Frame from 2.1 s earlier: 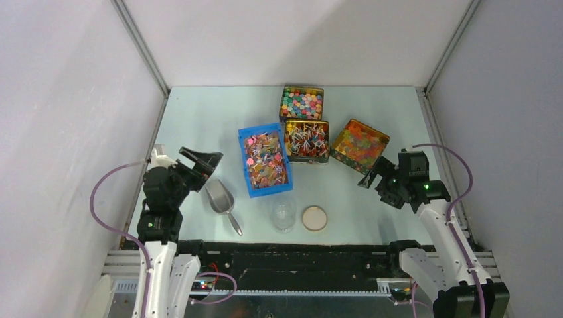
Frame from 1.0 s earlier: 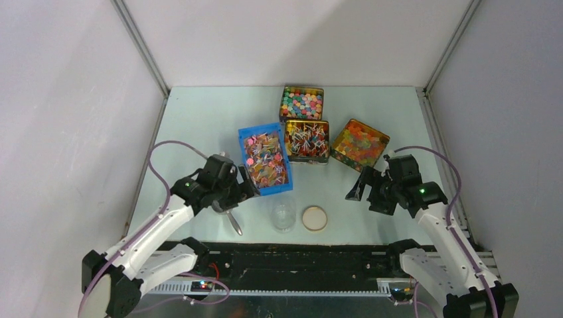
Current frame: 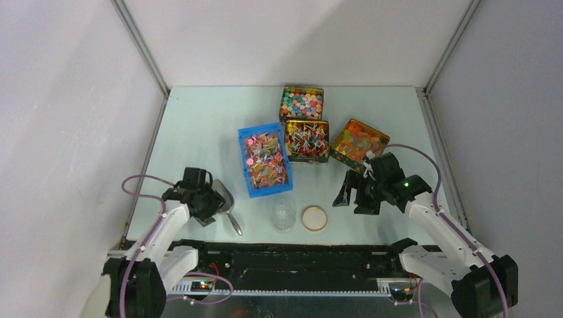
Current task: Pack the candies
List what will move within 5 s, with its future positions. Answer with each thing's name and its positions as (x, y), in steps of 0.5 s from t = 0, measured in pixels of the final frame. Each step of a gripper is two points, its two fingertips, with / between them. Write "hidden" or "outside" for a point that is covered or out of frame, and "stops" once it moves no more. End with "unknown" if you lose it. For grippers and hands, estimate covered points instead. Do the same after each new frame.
metal scoop: (223, 203) (226, 200) (226, 191) (222, 174) (218, 180) (219, 185) (224, 186) (228, 187) (227, 188) (237, 187) (270, 176)
robot's left gripper: (214, 219)/(226, 207) (223, 210)/(223, 210) (220, 201)/(220, 201) (224, 181)/(224, 181) (223, 193)/(223, 193) (229, 199)/(229, 199) (233, 198)/(233, 198) (234, 198)/(234, 198) (235, 198)/(235, 193) (234, 197)/(235, 174) (225, 185)/(235, 165)
robot's right gripper: (334, 204)/(353, 211) (327, 207)/(347, 211) (318, 200)/(340, 197) (294, 195)/(317, 183) (244, 209)/(260, 188) (246, 223)/(255, 203) (248, 218)/(254, 199) (247, 211)/(251, 198) (250, 200)/(252, 196) (255, 197)/(258, 192) (278, 193)/(281, 189)

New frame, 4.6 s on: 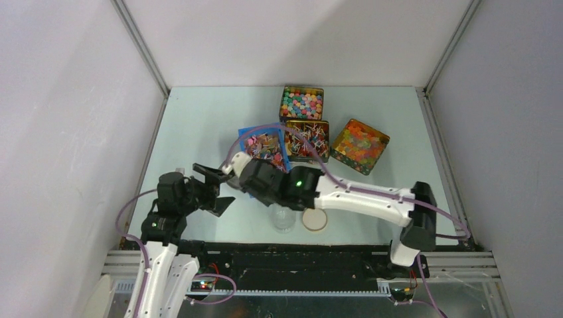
metal scoop: (246, 184) (274, 175) (297, 169) (302, 176) (302, 178) (302, 181) (303, 182) (304, 183) stops
robot's left gripper: (234, 196)/(236, 173) (225, 185)/(235, 166) (249, 182)/(264, 167) (271, 178)/(286, 165) (274, 181)/(286, 171) (273, 186)/(285, 175) (266, 175)/(279, 163) (240, 174)/(253, 166) (243, 177)/(249, 174) (249, 176)/(250, 176) (258, 179)/(258, 179)
robot's right gripper: (260, 191)/(262, 187) (283, 194)/(286, 190) (313, 184)/(317, 181) (315, 190)/(319, 187) (316, 191)/(320, 188) (318, 190)/(321, 188) (320, 191)/(323, 189) stops

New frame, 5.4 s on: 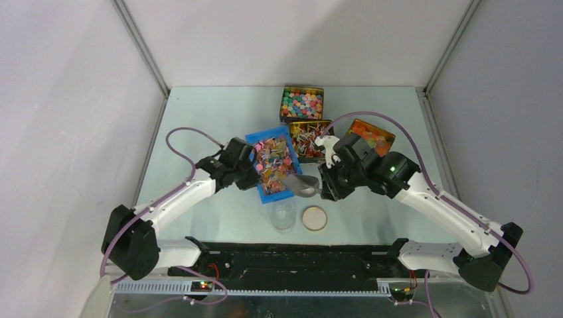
metal scoop: (307, 186) (304, 188) (299, 189) (293, 186) (288, 185) (285, 181) (284, 180) (283, 180) (288, 184) (294, 189) (298, 191)
portion of colourful candies: (275, 177) (276, 178) (276, 178) (276, 178) (276, 178) (276, 178) (277, 178) (279, 177) (283, 181) (288, 185) (292, 188)
robot's left gripper: (261, 183)/(261, 182) (262, 185)/(262, 185) (263, 186)/(263, 186) (263, 186)/(264, 186) (263, 186)/(264, 186) (263, 186)/(264, 186) (263, 187)/(264, 186) (261, 191)/(271, 184) (254, 191)/(270, 180) (256, 194)/(271, 183) (259, 193)/(274, 182)
robot's right gripper: (323, 195)/(327, 192) (317, 197)/(321, 194) (313, 195)/(317, 192) (307, 191)/(310, 188) (301, 192)/(305, 189) (299, 193)/(303, 190) (298, 195)/(301, 193) (301, 201)/(304, 198) (304, 203)/(307, 200) (311, 203)/(314, 200) (319, 209)/(322, 205)

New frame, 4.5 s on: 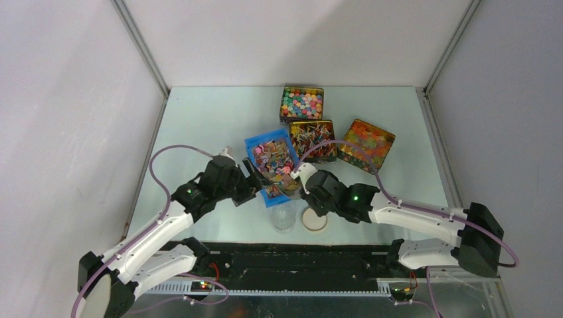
robot's left gripper: (256, 194)/(272, 183) (259, 193)/(274, 182) (259, 194)/(274, 183) (260, 195)/(275, 184) (262, 196)/(277, 185) (269, 197)/(280, 190) (280, 194)/(286, 190) (283, 194)/(284, 193) (284, 194)/(285, 193) (285, 194)/(286, 194) (276, 189)/(291, 179)

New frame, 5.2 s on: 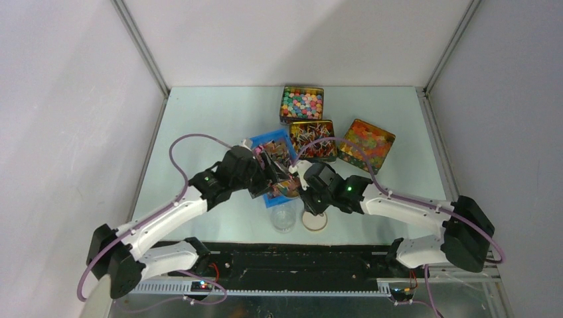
metal scoop: (293, 191) (295, 201) (298, 212) (300, 222) (301, 225) stops
portion of colourful candies: (288, 187) (291, 199) (295, 210) (297, 221) stops
robot's left gripper: (273, 187)/(288, 177) (261, 184)/(275, 174) (254, 188)/(269, 179) (253, 194)/(269, 184) stops
robot's right gripper: (306, 208)/(309, 205) (314, 212)/(317, 209) (322, 229)/(325, 225) (323, 244)/(326, 240) stops

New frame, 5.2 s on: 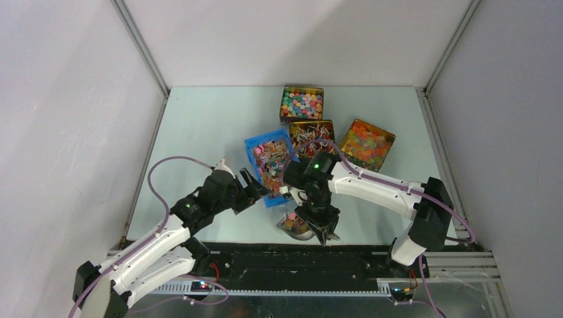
metal scoop: (302, 227) (302, 227) (302, 226) (302, 226) (300, 226) (300, 227) (300, 222) (300, 210) (300, 200) (299, 197) (297, 193)
portion of colourful candies: (294, 223) (293, 223) (288, 221) (283, 218) stops
robot's left gripper: (254, 200)/(269, 190) (255, 200)/(269, 189) (255, 200)/(269, 190) (254, 202)/(269, 191) (255, 202)/(269, 191) (256, 202)/(270, 192) (256, 202)/(270, 192) (256, 199)/(270, 189) (256, 190)/(270, 181) (251, 185)/(262, 178) (256, 175)/(263, 172)
robot's right gripper: (324, 243)/(328, 240) (324, 242)/(328, 239) (325, 241)/(328, 238) (325, 241)/(328, 238) (324, 241)/(327, 238) (323, 241)/(327, 238) (326, 241)/(329, 237) (326, 227)/(329, 223) (319, 218)/(322, 215) (312, 209)/(316, 207) (316, 210)/(319, 207)

